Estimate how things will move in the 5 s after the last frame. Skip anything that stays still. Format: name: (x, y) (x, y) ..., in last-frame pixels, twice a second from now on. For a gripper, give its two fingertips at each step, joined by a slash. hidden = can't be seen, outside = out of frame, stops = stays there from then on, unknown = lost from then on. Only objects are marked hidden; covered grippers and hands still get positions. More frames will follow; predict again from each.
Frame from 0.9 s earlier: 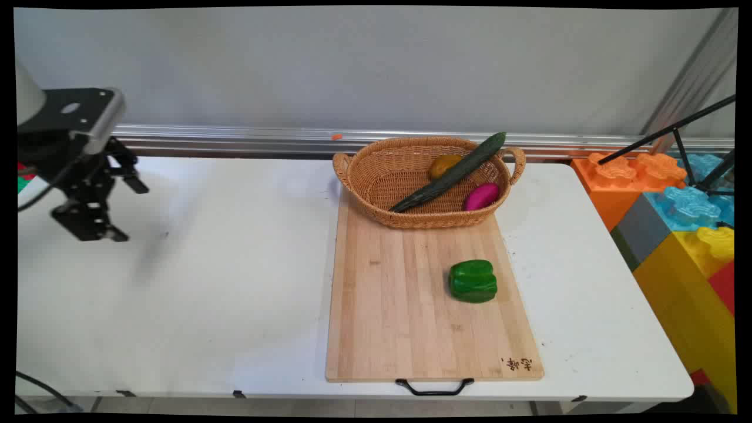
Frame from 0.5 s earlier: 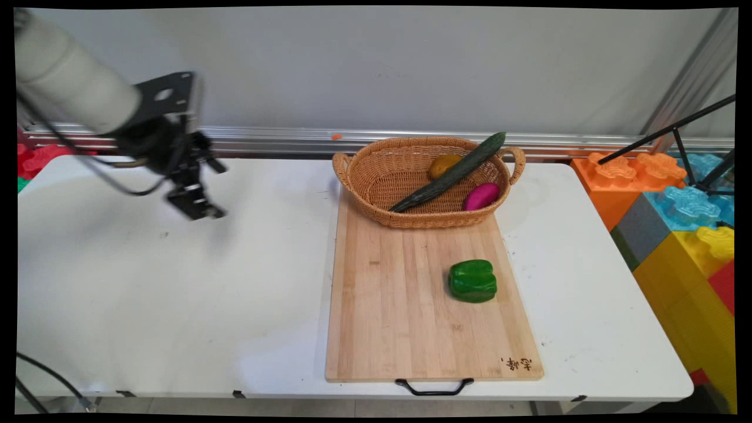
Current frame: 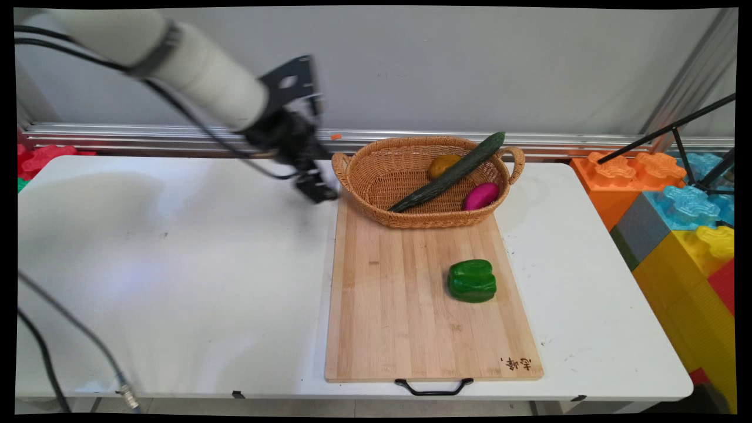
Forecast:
long green cucumber: (451, 175) (451, 175) (451, 175) (451, 175) (451, 175) (451, 175) (451, 175) (451, 175) (451, 175) (452, 174) (460, 155)
black robot gripper: (330, 156)/(335, 196) (404, 149)/(412, 176) (422, 155)/(429, 175) (423, 162)/(428, 178) (426, 165)/(431, 178) (439, 161)/(446, 174) (444, 165)/(453, 180) (443, 170)/(454, 187) (441, 175)/(454, 193) (441, 177)/(450, 189) (448, 159)/(454, 170)

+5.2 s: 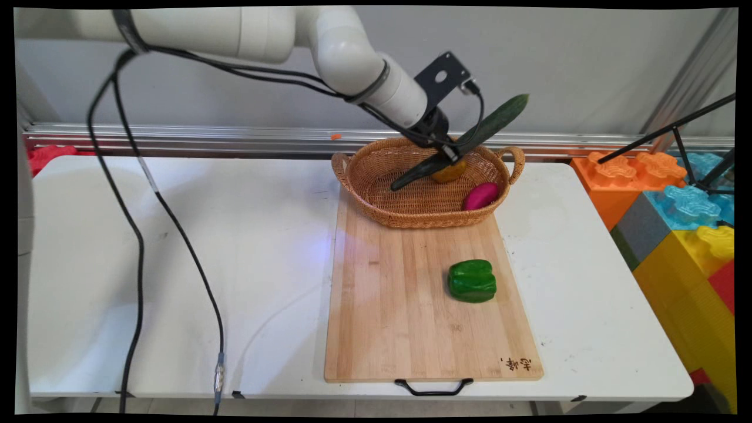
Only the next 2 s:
long green cucumber: (464, 145) (481, 158) (483, 223) (462, 260) (444, 293)
black robot gripper: (451, 149)/(457, 160) (462, 165)/(466, 178) (459, 226)/(457, 243) (433, 261)/(430, 279) (410, 293)/(407, 310)

